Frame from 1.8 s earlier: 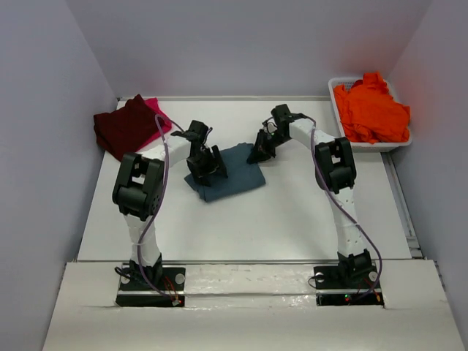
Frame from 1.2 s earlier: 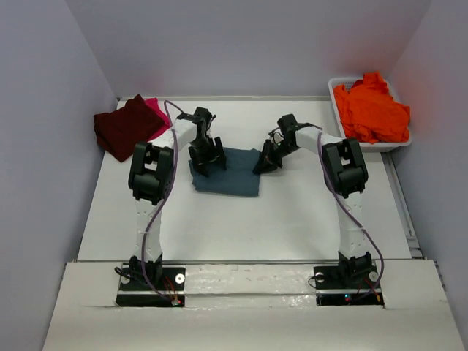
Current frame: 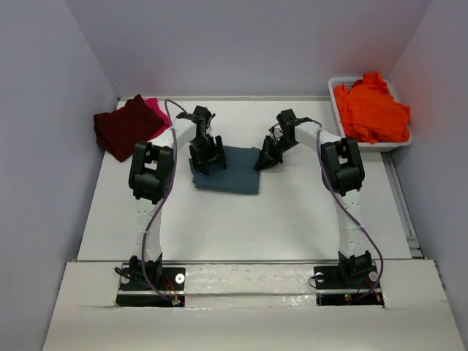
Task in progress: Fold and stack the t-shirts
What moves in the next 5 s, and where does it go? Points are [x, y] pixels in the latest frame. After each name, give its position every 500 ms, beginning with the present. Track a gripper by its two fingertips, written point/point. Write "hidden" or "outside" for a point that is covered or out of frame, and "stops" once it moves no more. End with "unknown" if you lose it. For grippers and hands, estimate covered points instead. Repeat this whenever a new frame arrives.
blue-gray t-shirt: [227, 170] [227, 170] [226, 169] [226, 168] [232, 175] [239, 183] [244, 189] [244, 189] [244, 190] [240, 190] [236, 188]
robot's left gripper: [208, 174]/[225, 168] [208, 174]/[225, 168] [208, 174]/[225, 168] [209, 175]/[226, 169] [224, 190]/[241, 188] [238, 204]/[256, 204] [231, 173]/[249, 173] [230, 170]/[247, 170] [229, 172]/[246, 172] [220, 181]/[237, 182] [214, 185]/[231, 185]
robot's right gripper: [256, 168]/[258, 169] [256, 167]/[258, 169] [257, 167]/[259, 168] [256, 166]/[258, 167] [253, 154]/[255, 156] [252, 150]/[255, 152] [263, 140]/[269, 144] [266, 183]/[270, 185] [261, 195]/[263, 197] [258, 195]/[261, 197] [250, 178]/[253, 179]

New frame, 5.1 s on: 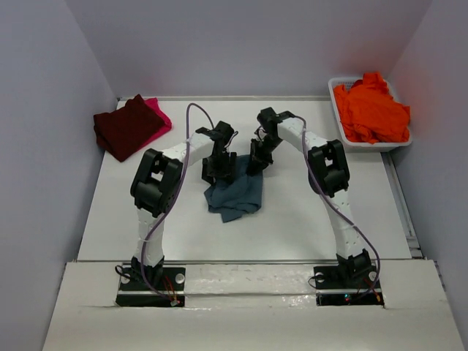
blue-gray t-shirt: [235, 188] [237, 181] [235, 179] stops
robot's left gripper: [214, 185]/[232, 185] [207, 174]/[224, 172] [206, 171]/[223, 169] [206, 171]/[223, 169] [206, 172]/[223, 169] [206, 172]/[223, 170] [203, 164]/[221, 161] [201, 171]/[219, 166] [206, 176]/[222, 169] [204, 173]/[219, 165] [207, 173]/[221, 164]
robot's right gripper: [249, 173]/[252, 175] [252, 168]/[255, 169] [254, 165]/[257, 166] [249, 178]/[255, 180] [247, 194]/[252, 196] [252, 203]/[257, 205] [246, 175]/[251, 177] [245, 185]/[251, 186] stops

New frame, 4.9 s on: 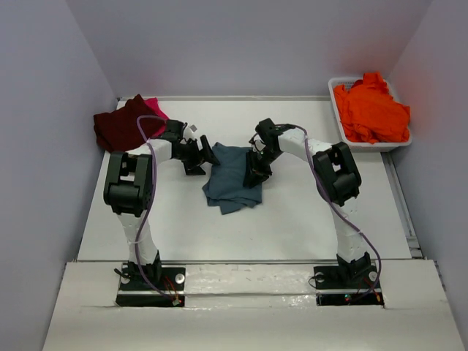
blue-gray t-shirt: [235, 178] [236, 178] [238, 178] [238, 177] [225, 166] [191, 142] [159, 117] [136, 105] [134, 121] [131, 126] [129, 125]
robot's left gripper: [206, 173]/[220, 164] [218, 177]/[231, 168] [233, 178]/[245, 171] [237, 176]/[239, 175] [223, 158]/[226, 158] [189, 131]/[192, 130] [153, 113]/[156, 111] [133, 104]/[136, 102] [125, 131]/[131, 126] [114, 136]/[130, 121] [95, 116]/[113, 100]
robot's right gripper: [244, 186]/[249, 187] [244, 186]/[249, 187] [244, 186]/[249, 187] [243, 186]/[249, 188] [247, 159]/[265, 161] [255, 171]/[274, 173] [258, 178]/[277, 179] [261, 184]/[280, 185] [260, 186]/[279, 187] stops

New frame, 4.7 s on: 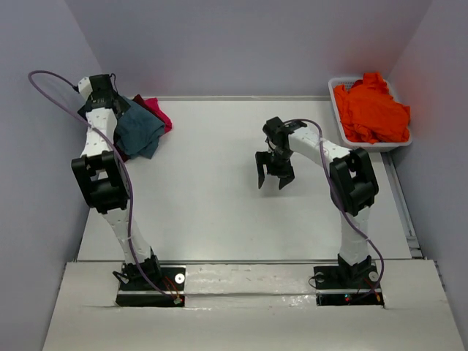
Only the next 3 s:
robot's left gripper: [103, 127]/[119, 112] [109, 117]/[127, 103] [126, 122]/[142, 109] [110, 134]/[126, 120] [110, 136]/[126, 122] [137, 107]/[160, 96] [188, 148]/[213, 146]
robot's right gripper: [260, 187]/[279, 188] [257, 188]/[275, 190] [254, 189]/[272, 191] [253, 191]/[271, 193] [252, 188]/[270, 190] [253, 164]/[272, 165] [265, 153]/[288, 155]

